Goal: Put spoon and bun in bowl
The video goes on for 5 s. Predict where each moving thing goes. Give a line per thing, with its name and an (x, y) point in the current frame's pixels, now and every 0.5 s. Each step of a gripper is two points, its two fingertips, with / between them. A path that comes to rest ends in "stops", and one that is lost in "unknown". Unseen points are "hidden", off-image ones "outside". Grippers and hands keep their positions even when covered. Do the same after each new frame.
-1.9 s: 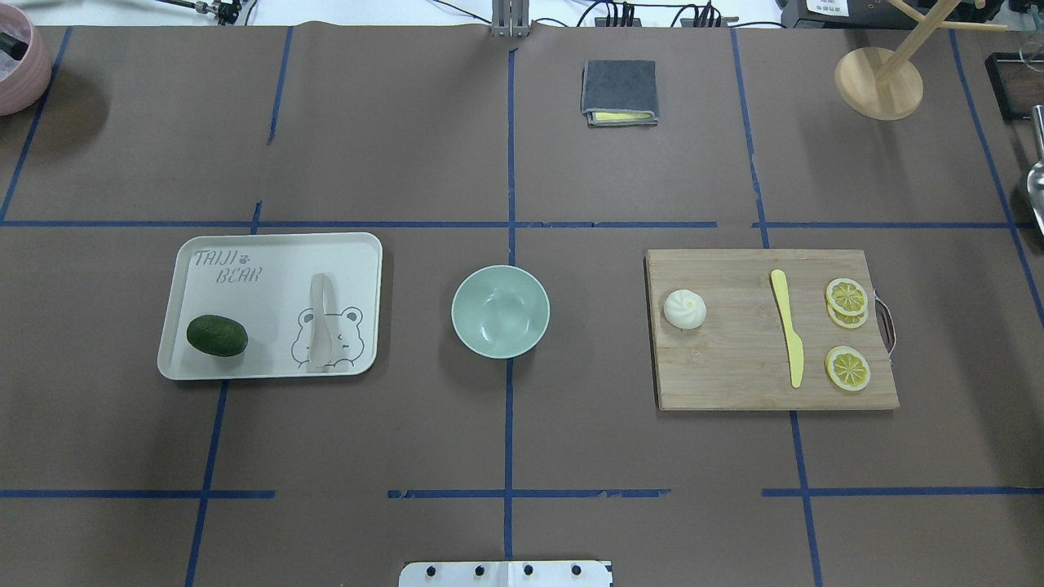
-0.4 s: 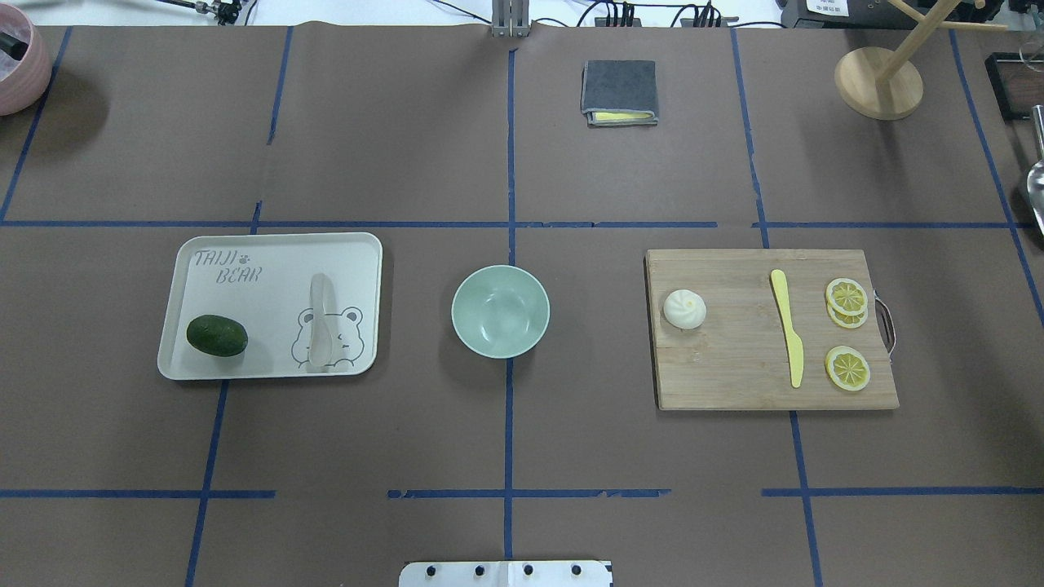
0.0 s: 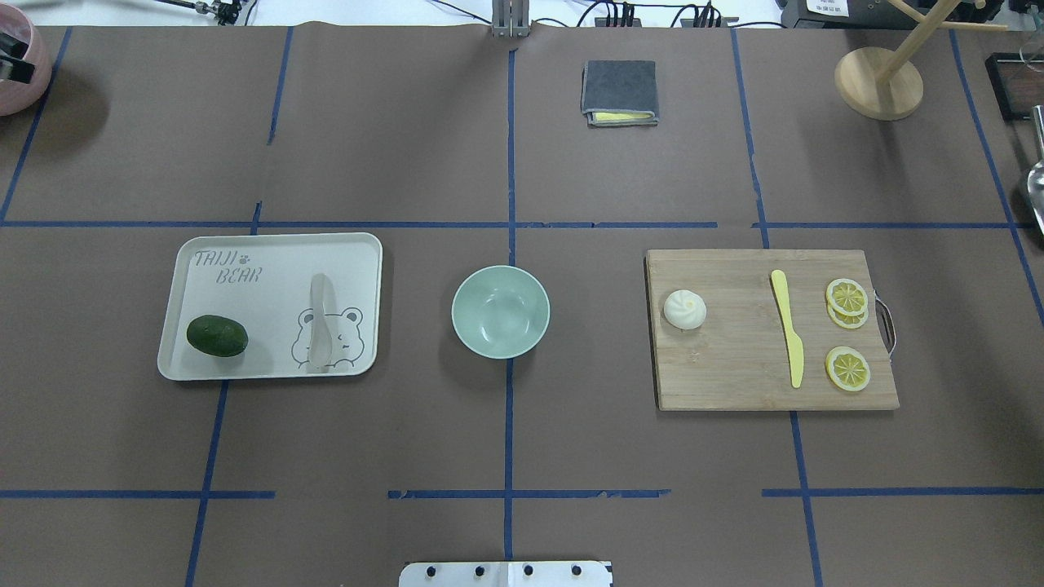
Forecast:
white ceramic spoon: (321, 324) (321, 324) (321, 324) (321, 324) (321, 324) (321, 324) (321, 324) (345, 305) (375, 290) (428, 295) (481, 300)
robot's left gripper: outside/(26, 72) (145, 137)/(206, 160) (254, 245)/(307, 239) (303, 284)/(334, 277) (302, 288)/(333, 282) (307, 300)/(338, 294) (313, 304)/(334, 300) (325, 296)/(335, 294) (366, 260)/(376, 256) (434, 244)/(443, 238) (469, 280)/(479, 275)

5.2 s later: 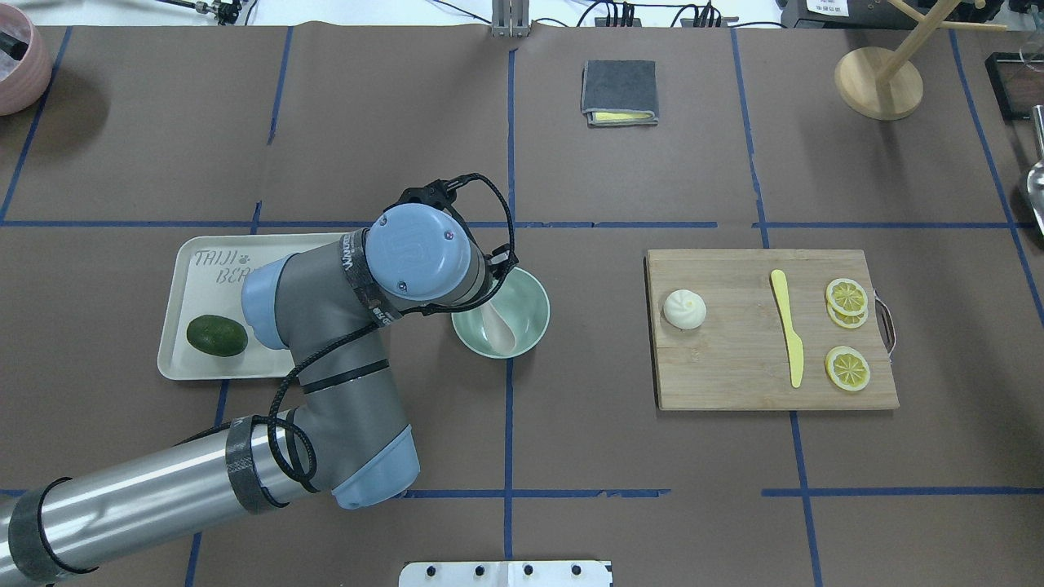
white round bun: (684, 308) (684, 308) (684, 308) (684, 308) (684, 308) (684, 308) (684, 308) (683, 308) (677, 310) (623, 294) (570, 304)
robot's left gripper: (473, 287)/(483, 282) (433, 294)/(491, 277) (286, 213)/(353, 226) (13, 105)/(76, 142) outside outside outside outside outside stops
robot's right gripper: outside outside (1020, 174)/outside (916, 187)/(969, 176) (807, 219)/(867, 212) (710, 274)/(773, 260) (670, 293)/(727, 277) (664, 303)/(708, 291) (672, 301)/(678, 300) (592, 271)/(598, 271) (516, 267)/(520, 267)

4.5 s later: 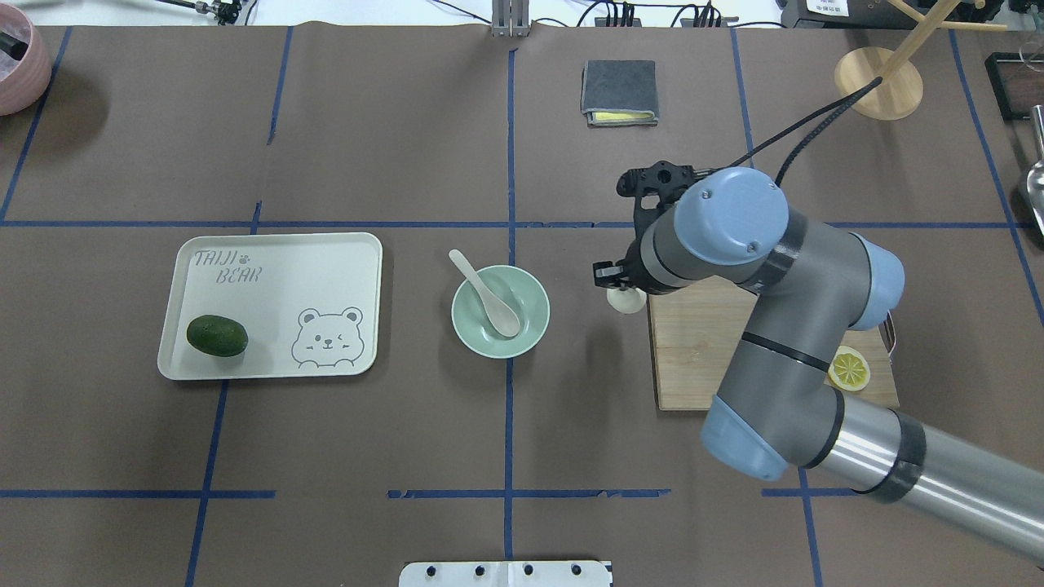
white round bun: (626, 293) (573, 303) (520, 313) stops
robot's right gripper: (598, 274)/(604, 273) (519, 265)/(522, 266) (505, 292)/(515, 292) (491, 274)/(541, 272) (595, 186)/(659, 175) (809, 115)/(868, 92) (1035, 131)/outside outside outside outside outside

